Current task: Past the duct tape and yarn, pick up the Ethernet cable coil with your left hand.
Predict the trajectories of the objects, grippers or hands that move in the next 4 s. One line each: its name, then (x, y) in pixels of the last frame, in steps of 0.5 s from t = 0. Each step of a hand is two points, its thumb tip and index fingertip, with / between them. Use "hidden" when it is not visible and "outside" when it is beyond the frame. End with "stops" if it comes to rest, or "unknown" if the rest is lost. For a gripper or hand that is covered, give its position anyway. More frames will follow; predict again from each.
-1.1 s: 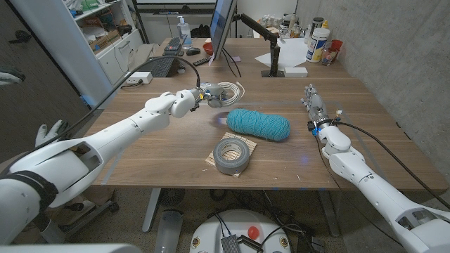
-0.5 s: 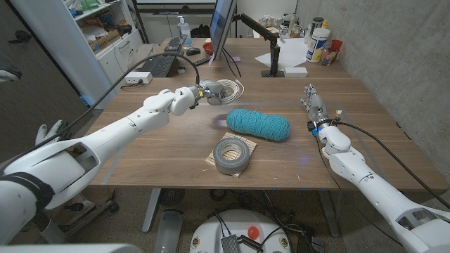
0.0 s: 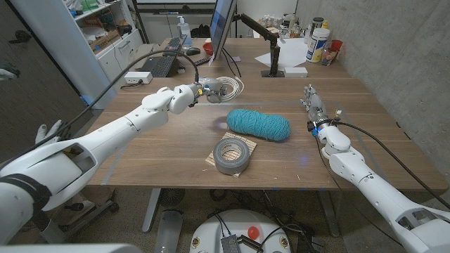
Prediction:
white Ethernet cable coil: (227, 89) (228, 86) (229, 86) (229, 84) (229, 84) (231, 82) (232, 81) (233, 79) (234, 77)
left robot hand: (224, 93)/(226, 88) (224, 91)/(226, 86) (224, 90)/(226, 85) (226, 89)/(227, 84) (226, 88)/(228, 83) (228, 86)/(229, 81) (229, 85)/(231, 80) (229, 83)/(231, 77) (230, 81)/(232, 76)
gloved human hand on the left: (7, 79)/(16, 77) (6, 78)/(14, 76) (5, 77)/(13, 74) (6, 77)/(14, 74) (5, 76)/(13, 73) (6, 75)/(14, 73) (4, 73)/(12, 71) (3, 71)/(10, 69) (2, 70)/(8, 68)

